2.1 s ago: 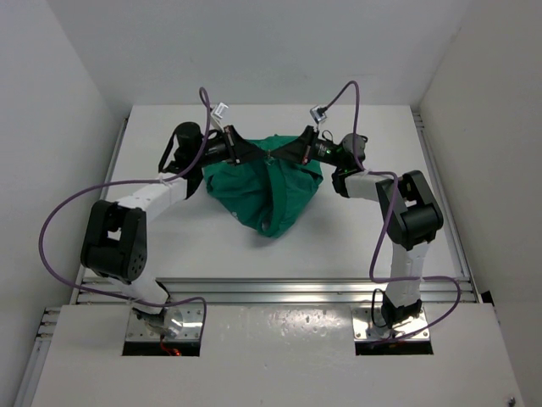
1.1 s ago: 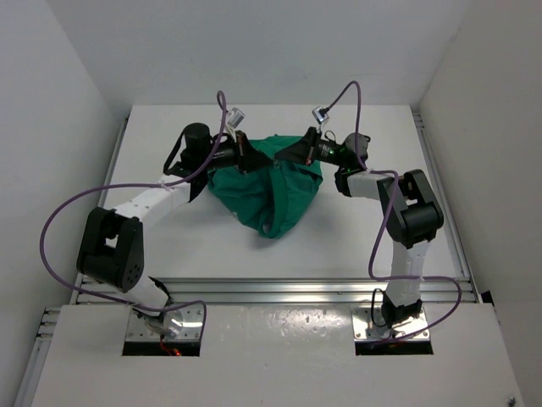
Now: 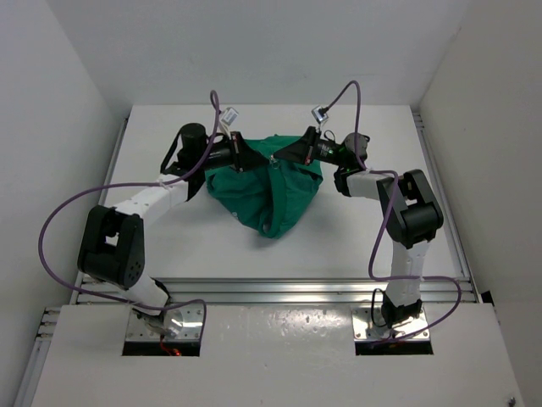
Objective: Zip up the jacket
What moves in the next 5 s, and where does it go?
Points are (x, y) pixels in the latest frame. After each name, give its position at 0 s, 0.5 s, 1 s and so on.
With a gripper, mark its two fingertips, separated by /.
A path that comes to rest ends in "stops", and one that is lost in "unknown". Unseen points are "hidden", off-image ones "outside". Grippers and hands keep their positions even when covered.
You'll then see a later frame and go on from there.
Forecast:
robot's left gripper: (269, 161)/(269, 161) (269, 165)/(269, 165) (258, 172)/(262, 175) (256, 189)/(262, 199) (257, 178)/(262, 187) (266, 179)/(270, 186) (269, 173)/(272, 179) (270, 173)/(273, 179) (272, 173)/(274, 179) (274, 171)/(275, 177) (275, 170)/(276, 174)

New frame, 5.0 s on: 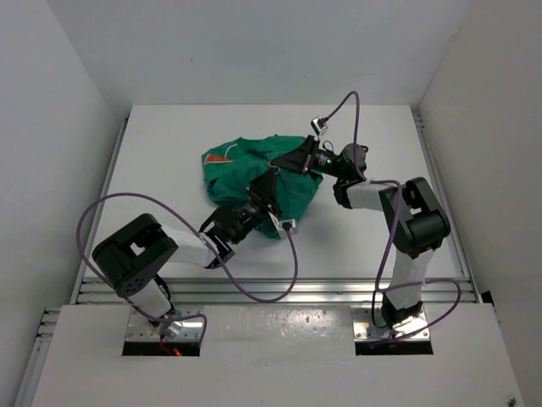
robot's left gripper: (275, 170)/(276, 174) (275, 168)/(277, 171) (274, 168)/(274, 168) (274, 165)/(274, 165) (273, 160)/(273, 160) (269, 154)/(269, 154) (272, 157)/(272, 157) (276, 166)/(276, 166) (279, 200)/(279, 200) (285, 217)/(285, 217) (285, 224)/(285, 224)
robot's right gripper: (272, 161)/(272, 161) (272, 161)/(272, 161) (272, 160)/(272, 160) (272, 160)/(272, 160) (273, 159)/(273, 159) (274, 160)/(274, 160) (275, 163)/(275, 163) (281, 172)/(281, 172) (286, 205)/(286, 205) (292, 218)/(292, 218) (300, 226)/(302, 226)

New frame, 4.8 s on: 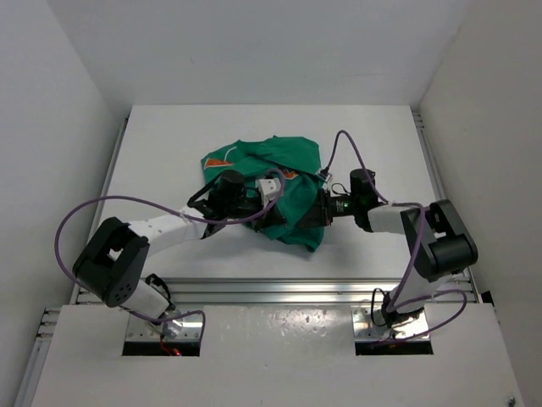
green jacket: (267, 187) (267, 187) (267, 187) (267, 187) (267, 187) (267, 187) (266, 183) (266, 179) (264, 174) stops
robot's left gripper: (284, 221)/(284, 221) (285, 221)/(285, 221) (287, 213)/(287, 213) (284, 200)/(284, 200) (284, 200)/(284, 200) (285, 202)/(285, 202) (285, 202)/(285, 202) (284, 203)/(284, 203) (286, 205)/(286, 205) (290, 202)/(290, 202) (292, 196)/(292, 196)
robot's right gripper: (295, 226)/(296, 226) (302, 228)/(303, 228) (287, 227)/(289, 228) (286, 228)/(289, 229) (306, 231)/(307, 231) (308, 227)/(308, 227) (310, 201)/(310, 201) (303, 183)/(316, 184) (311, 171)/(317, 172) (301, 204)/(306, 205) (293, 207)/(299, 207)

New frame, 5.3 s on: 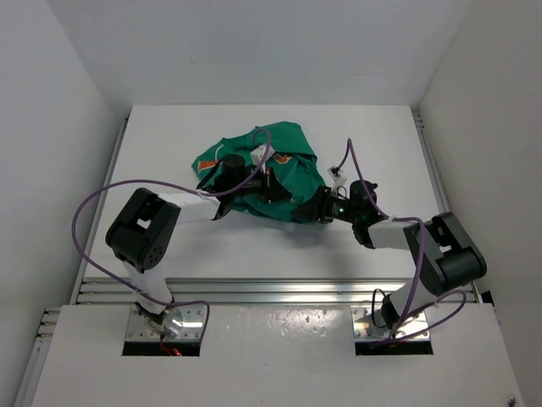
green jacket: (264, 172) (264, 172) (264, 172) (264, 173) (264, 179) (267, 191) (271, 183) (274, 197) (272, 195) (212, 179) (211, 177)
robot's left gripper: (292, 194)/(292, 194) (292, 193)/(292, 193) (292, 193)/(292, 193) (277, 191)/(277, 191) (253, 177)/(253, 177) (235, 154)/(235, 154) (237, 129)/(237, 129) (226, 177)/(226, 177) (224, 156)/(224, 156) (169, 148)/(169, 148) (196, 152)/(196, 152)
robot's right gripper: (292, 212)/(297, 212) (289, 213)/(294, 213) (289, 203)/(289, 203) (295, 209)/(295, 209) (315, 215)/(315, 215) (339, 219)/(339, 219) (353, 204)/(353, 204) (356, 218)/(356, 218) (358, 217)/(358, 217) (379, 223)/(379, 223) (361, 196)/(373, 198)

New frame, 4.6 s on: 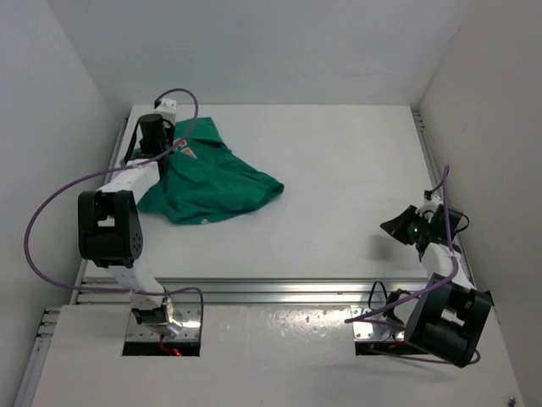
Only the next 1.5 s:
green jacket: (200, 176) (214, 177) (259, 214) (262, 216)
robot's left gripper: (162, 138)/(162, 138) (209, 158)/(209, 158) (238, 166)/(250, 182) (202, 130)/(227, 142)
robot's right gripper: (382, 224)/(382, 224) (357, 191)/(372, 193) (349, 191)/(365, 193) (349, 188)/(366, 187)

